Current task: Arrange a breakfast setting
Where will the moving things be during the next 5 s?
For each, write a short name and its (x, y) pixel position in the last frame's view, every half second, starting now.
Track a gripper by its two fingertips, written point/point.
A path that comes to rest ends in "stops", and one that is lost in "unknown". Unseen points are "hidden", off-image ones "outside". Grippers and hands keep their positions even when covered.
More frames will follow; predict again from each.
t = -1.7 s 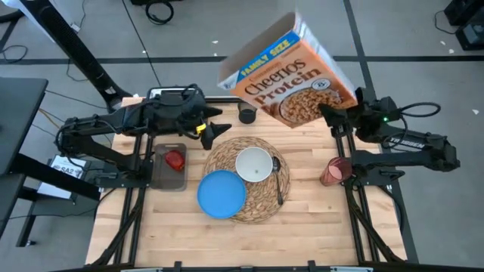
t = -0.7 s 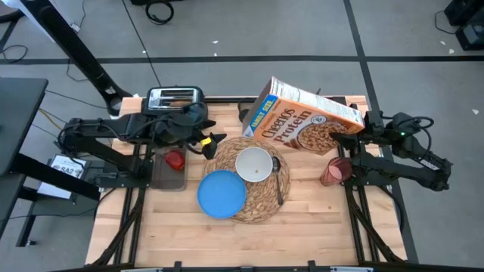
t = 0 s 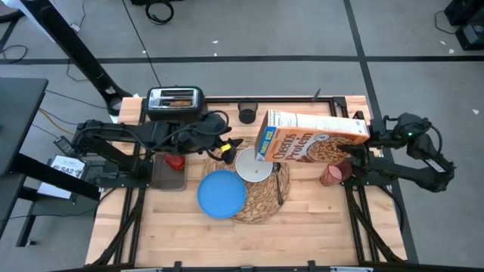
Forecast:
orange Cheerios cereal box: (310, 137) (308, 139) (305, 142) (304, 144) (302, 143) (302, 143) (302, 144) (302, 145) (301, 145) (299, 145) (297, 144)
robot's left gripper: (232, 129)/(243, 140) (235, 132)/(246, 142) (242, 142)/(252, 153) (248, 147)/(259, 158) (248, 147)/(258, 158) (248, 148)/(259, 158) (248, 149)/(258, 159) (244, 149)/(254, 159) stops
robot's right gripper: (336, 146)/(333, 131) (333, 146)/(331, 131) (328, 147)/(326, 133) (328, 148)/(326, 134) (326, 148)/(324, 133) (326, 148)/(324, 134) (326, 149)/(324, 134) (327, 149)/(324, 134) (327, 149)/(324, 134) (325, 149)/(322, 135) (320, 148)/(318, 133)

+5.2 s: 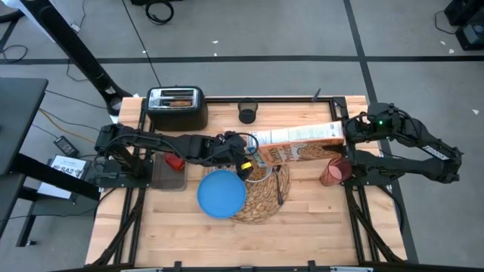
orange Cheerios cereal box: (296, 144) (297, 144) (297, 144) (299, 145) (304, 144) (309, 138) (335, 108) (348, 67) (310, 58) (283, 56) (272, 57)
robot's left gripper: (241, 151)/(251, 161) (239, 148)/(249, 158) (239, 147)/(250, 158) (239, 146)/(250, 156) (239, 133)/(249, 143) (240, 118)/(249, 128) (224, 101)/(231, 112) (243, 97)/(251, 115) (261, 88)/(264, 109) (267, 86)/(268, 107) (264, 80)/(265, 93)
robot's right gripper: (320, 148)/(318, 133) (321, 149)/(319, 134) (323, 149)/(320, 134) (322, 149)/(319, 135) (330, 148)/(327, 133) (332, 145)/(330, 130) (351, 128)/(346, 112) (381, 96)/(370, 79) (330, 87)/(321, 71) (316, 83)/(310, 67) (306, 86)/(301, 68)

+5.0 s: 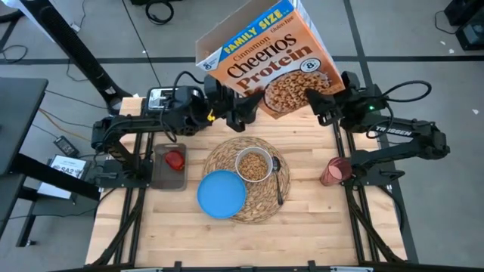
orange Cheerios cereal box: (272, 57) (259, 51) (256, 51) (283, 65) (298, 91) (293, 94) (291, 97) (288, 100) (285, 102) (285, 101) (288, 98)
robot's left gripper: (264, 80)/(265, 93) (250, 70)/(251, 82) (237, 64)/(243, 73) (261, 80)/(267, 88) (277, 100)/(282, 107) (275, 105)/(281, 111) (275, 108)/(282, 114) (272, 107)/(281, 116) (262, 113)/(270, 123) (265, 106)/(274, 115) (266, 106)/(274, 115)
robot's right gripper: (306, 86)/(301, 68) (301, 93)/(298, 70) (316, 99)/(315, 76) (318, 100)/(316, 78) (329, 94)/(326, 72) (315, 98)/(312, 76) (302, 104)/(301, 83) (296, 112)/(296, 92) (297, 115)/(297, 96) (296, 116)/(297, 97) (295, 119)/(296, 100)

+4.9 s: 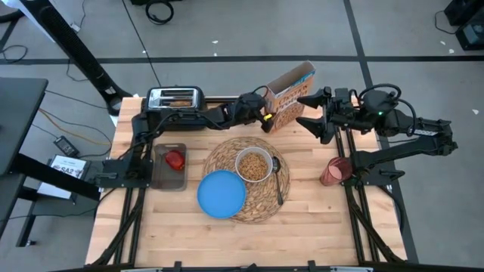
orange Cheerios cereal box: (287, 98) (288, 99) (289, 100) (290, 101) (294, 101) (302, 101) (309, 100) (316, 100) stops
robot's left gripper: (267, 105)/(275, 113) (267, 110)/(275, 120) (268, 101)/(277, 111) (268, 107)/(276, 118) (267, 107)/(275, 118) (263, 104)/(272, 115) (255, 101)/(263, 113) (247, 101)/(255, 115) (245, 101)/(253, 115) (245, 101)/(253, 114) (248, 98)/(256, 111)
robot's right gripper: (295, 118)/(296, 99) (294, 121)/(295, 102) (292, 126)/(299, 109) (292, 113)/(295, 94) (293, 101)/(291, 92) (298, 96)/(298, 96) (316, 90)/(316, 90) (320, 96)/(320, 94) (319, 97)/(321, 88) (318, 90)/(321, 78) (298, 111)/(300, 100)

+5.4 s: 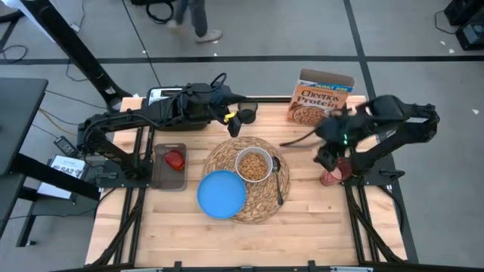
red translucent cup: (336, 172) (336, 172) (336, 172) (331, 170) (292, 138) (274, 125) (271, 123) stops
robot's left gripper: (247, 99)/(255, 113) (248, 102)/(256, 117) (250, 107)/(256, 122) (244, 116)/(249, 133) (235, 134)/(234, 155) (232, 148)/(229, 170) (231, 146)/(228, 168) (231, 146)/(228, 169) (229, 147)/(227, 168) (217, 139)/(221, 156) (200, 105)/(206, 119)
robot's right gripper: (311, 160)/(315, 151) (322, 180)/(332, 174) (322, 178)/(330, 175) (323, 176)/(323, 175) (290, 144)/(290, 144) (278, 130)/(278, 130) (277, 129)/(276, 128) (275, 129)/(274, 127) (274, 126)/(271, 120) stops

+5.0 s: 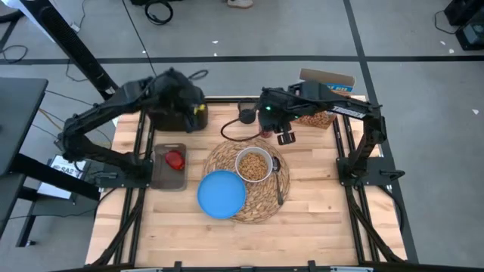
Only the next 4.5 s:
slice of toast: hidden (180, 104) (180, 104) (180, 104) (180, 103) (184, 104) (203, 136) (221, 187) (223, 195) (222, 196)
robot's left gripper: (200, 105)/(206, 119) (180, 95)/(183, 108) (180, 99)/(181, 109) (179, 104)/(180, 107) (177, 102)/(178, 104) (177, 101)/(178, 103) (196, 133)/(196, 135) (217, 189)/(217, 191) (221, 195)/(221, 196) (215, 181)/(216, 188)
robot's right gripper: (272, 126)/(270, 117) (282, 137)/(282, 127) (286, 131)/(287, 121) (286, 130)/(287, 120) (286, 131)/(287, 120) (286, 131)/(287, 120) (286, 134)/(286, 123) (287, 138)/(287, 127) (290, 153)/(289, 142) (291, 159)/(291, 147)

